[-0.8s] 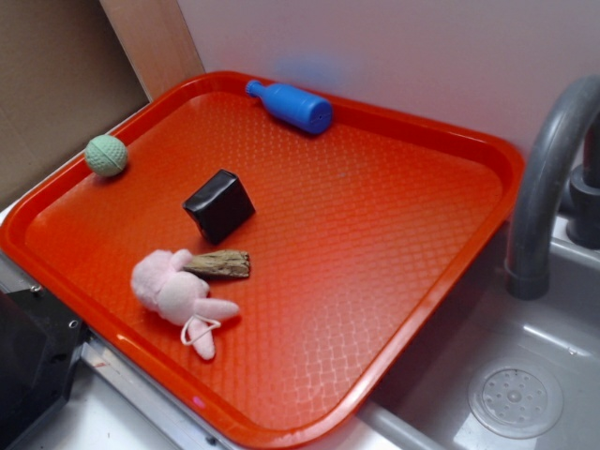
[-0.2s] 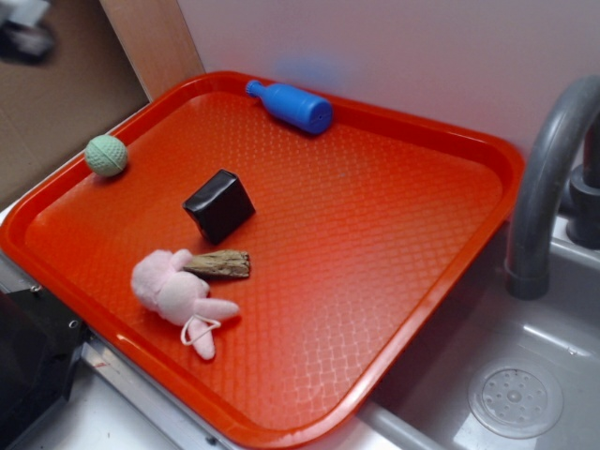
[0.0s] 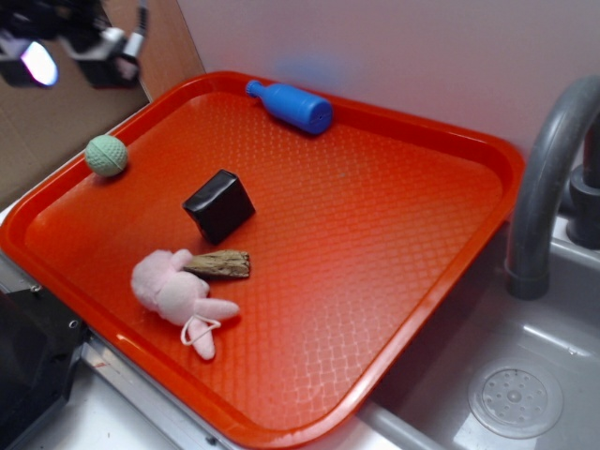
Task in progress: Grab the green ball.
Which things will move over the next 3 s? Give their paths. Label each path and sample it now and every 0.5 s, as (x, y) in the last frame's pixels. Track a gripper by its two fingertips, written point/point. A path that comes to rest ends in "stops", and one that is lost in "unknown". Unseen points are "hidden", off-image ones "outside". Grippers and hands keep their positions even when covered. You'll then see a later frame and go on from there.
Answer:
green ball: (106, 156) (105, 156) (101, 153) (92, 145) (85, 143) (57, 73) (39, 31)
robot's right gripper: (55, 77)/(119, 81) (103, 145)/(165, 139) (100, 145)/(158, 139) (82, 142)/(138, 140) (91, 143)/(131, 143) (89, 112)/(126, 114) outside/(103, 4)

